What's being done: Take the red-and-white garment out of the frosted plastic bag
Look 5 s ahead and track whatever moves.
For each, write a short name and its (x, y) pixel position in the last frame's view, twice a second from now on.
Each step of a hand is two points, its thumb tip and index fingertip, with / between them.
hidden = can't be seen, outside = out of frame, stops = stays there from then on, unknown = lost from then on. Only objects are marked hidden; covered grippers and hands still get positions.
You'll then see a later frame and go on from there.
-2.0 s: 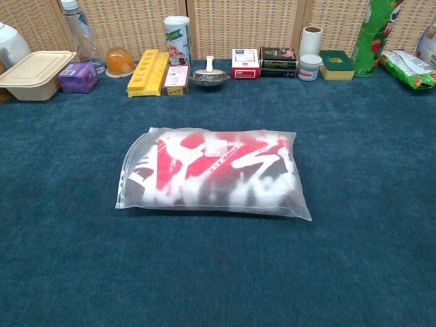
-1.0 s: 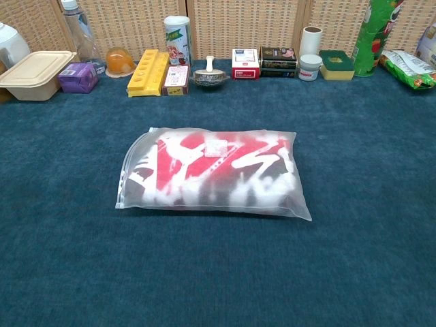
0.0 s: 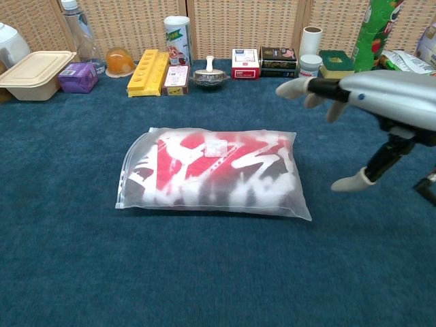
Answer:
frosted plastic bag: (213, 172) (213, 172) (220, 166) (220, 167) (220, 168) (222, 166) (234, 140) (228, 125) (225, 120) (225, 123) (222, 120)
red-and-white garment: (213, 170) (213, 171) (218, 166) (218, 167) (218, 168) (220, 166) (232, 140) (226, 125) (223, 120) (223, 122) (220, 119)
left robot hand: outside outside outside outside outside outside outside (34, 96)/(49, 69) (81, 107)/(98, 76) (106, 100)/(125, 65) (118, 106)/(141, 67)
right robot hand: (332, 187)/(277, 91) (267, 202)/(216, 126) (287, 161)/(237, 99) (264, 170)/(202, 117) (249, 173)/(189, 135) (237, 169)/(202, 133) (250, 147)/(226, 103) (249, 134)/(229, 84) (249, 130)/(231, 79) (249, 133)/(231, 81) (247, 130)/(230, 79)

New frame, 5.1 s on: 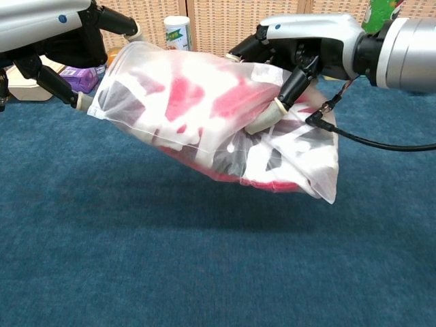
frosted plastic bag: (221, 119) (229, 129) (231, 129) (229, 127) (225, 125) (225, 123) (224, 120) (218, 115) (211, 105) (213, 92) (217, 72)
red-and-white garment: (220, 119) (227, 128) (229, 128) (227, 127) (225, 125) (225, 123) (223, 120) (217, 115) (212, 105) (213, 92) (217, 72)
left robot hand: (119, 107)/(144, 67) (110, 99)/(132, 66) (115, 102)/(133, 69) (112, 100)/(131, 67) (119, 102)/(142, 63) (127, 106)/(148, 66) (127, 109)/(146, 71) (123, 115)/(143, 78) (120, 119)/(145, 85) (124, 113)/(148, 81) (134, 98)/(151, 66)
right robot hand: (247, 130)/(230, 78) (252, 138)/(235, 89) (253, 137)/(237, 89) (253, 136)/(237, 86) (250, 134)/(234, 83) (250, 131)/(234, 80) (249, 126)/(233, 75) (240, 118)/(226, 68) (229, 101)/(219, 53) (228, 82)/(226, 42) (230, 54)/(234, 24)

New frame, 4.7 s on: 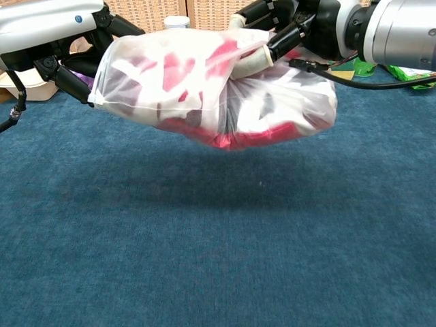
frosted plastic bag: (215, 86) (218, 60) (216, 61) (222, 87) (226, 109) (232, 123) (235, 144) (235, 160) (236, 163) stops
red-and-white garment: (215, 86) (218, 60) (216, 61) (220, 87) (224, 109) (229, 123) (233, 144) (233, 160) (233, 163) stops
left robot hand: (128, 106)/(148, 75) (138, 92)/(154, 58) (137, 75)/(148, 42) (129, 82)/(140, 62) (128, 93)/(139, 81) (134, 109)/(142, 98) (141, 131)/(146, 123) (146, 140)/(152, 133) (150, 139)/(157, 131) (153, 134)/(161, 126) (157, 127)/(164, 120)
right robot hand: (231, 75)/(234, 41) (229, 36)/(235, 10) (234, 45)/(257, 16) (243, 76)/(274, 47) (249, 101)/(282, 72) (256, 113)/(289, 84) (270, 124)/(274, 79) (296, 113)/(279, 50) (338, 114)/(313, 60) (368, 149)/(335, 111) (375, 188)/(338, 159)

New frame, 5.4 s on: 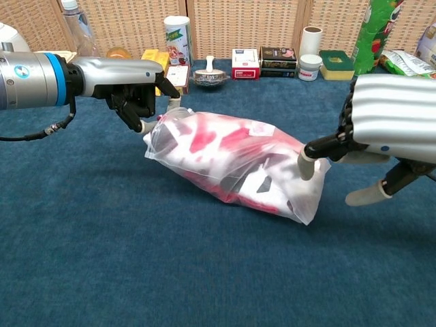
frosted plastic bag: (239, 163) (243, 162) (247, 161) (247, 161) (245, 165) (243, 171) (247, 168) (258, 167) (266, 161) (285, 157) (307, 154)
red-and-white garment: (237, 162) (241, 161) (244, 160) (244, 160) (242, 163) (239, 169) (240, 165) (238, 160) (226, 150) (206, 137) (184, 124)
left robot hand: (163, 123)/(171, 115) (171, 118)/(178, 109) (174, 115)/(181, 106) (176, 114)/(184, 105) (174, 114)/(181, 106) (168, 114)/(174, 107) (154, 115)/(160, 108) (142, 112)/(148, 105) (132, 102)/(136, 94) (109, 86)/(113, 79) (82, 69)/(87, 62)
right robot hand: (347, 200)/(307, 178) (332, 210)/(291, 196) (323, 214)/(285, 205) (312, 217)/(289, 213) (307, 220)/(296, 219) (308, 224)/(300, 223) (326, 216)/(318, 215) (344, 209)/(336, 207) (358, 201)/(352, 199) (379, 189)/(373, 187) (401, 176)/(396, 174)

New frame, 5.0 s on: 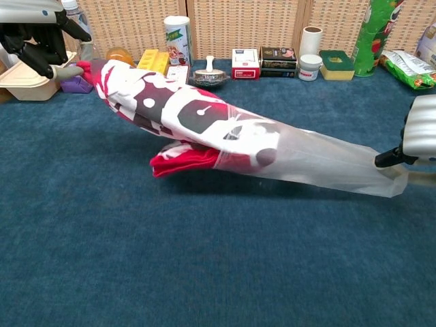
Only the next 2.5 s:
frosted plastic bag: (307, 154) (341, 152) (329, 147) (312, 146) stops
red-and-white garment: (184, 124) (154, 136) (146, 146) (148, 159) stops
left robot hand: (82, 69)/(87, 62) (44, 55)/(49, 48) (28, 68)/(46, 33) (22, 78)/(55, 18) outside outside
right robot hand: (401, 176)/(396, 174) (433, 157)/(426, 154) (433, 160)/(408, 137) (432, 151)/(390, 104) (435, 129)/(400, 80) outside

